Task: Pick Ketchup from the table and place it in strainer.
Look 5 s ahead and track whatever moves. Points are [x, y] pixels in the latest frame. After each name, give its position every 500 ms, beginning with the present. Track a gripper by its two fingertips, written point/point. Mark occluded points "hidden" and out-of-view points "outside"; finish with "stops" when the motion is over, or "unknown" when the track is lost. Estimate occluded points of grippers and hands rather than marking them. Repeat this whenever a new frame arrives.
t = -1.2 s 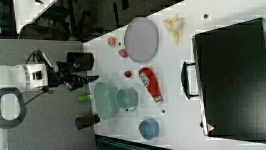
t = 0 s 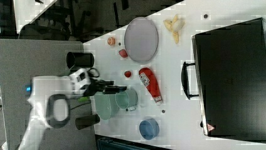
red ketchup bottle: [150, 85] [150, 85] [150, 85] [146, 83] [141, 81] [135, 81] [120, 86] [106, 91] [97, 95] [100, 95] [103, 96]
black robot gripper: [126, 88]/[114, 83] [138, 85]/[130, 82] [149, 83]/[145, 81] [147, 83]/[142, 82] [144, 84]/[140, 83] [140, 86]/[135, 84] [125, 92]/[120, 90] [110, 97]/[105, 96] [100, 101]/[96, 100] [104, 103]/[100, 101] [105, 102]/[99, 100]

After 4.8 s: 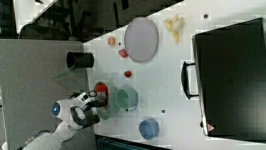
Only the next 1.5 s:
black robot gripper: [106, 104]/[102, 102] [104, 99]/[95, 97] [105, 95]/[95, 86] [105, 92]/[95, 79]

